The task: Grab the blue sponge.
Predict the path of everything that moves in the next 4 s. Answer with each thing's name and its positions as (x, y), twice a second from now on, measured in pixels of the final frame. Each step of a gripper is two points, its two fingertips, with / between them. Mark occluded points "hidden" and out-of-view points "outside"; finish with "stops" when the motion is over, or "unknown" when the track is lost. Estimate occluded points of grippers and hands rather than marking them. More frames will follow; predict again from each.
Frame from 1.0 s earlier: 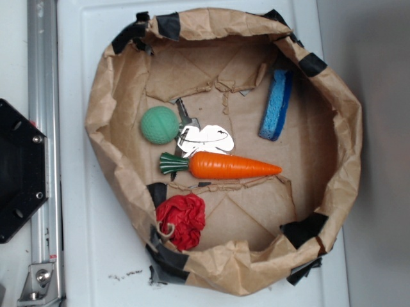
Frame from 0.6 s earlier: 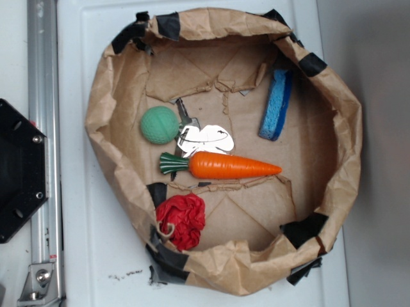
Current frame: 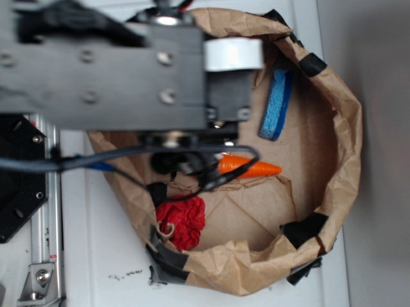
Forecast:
black robot gripper: (183, 80)/(187, 138) (236, 85)/(263, 130) (251, 90)/(296, 116) (253, 98)/(294, 125) (236, 102)/(251, 146) (212, 107)/(213, 164) (220, 104)/(230, 157) (228, 100)/(257, 134) (248, 102)/(286, 133)

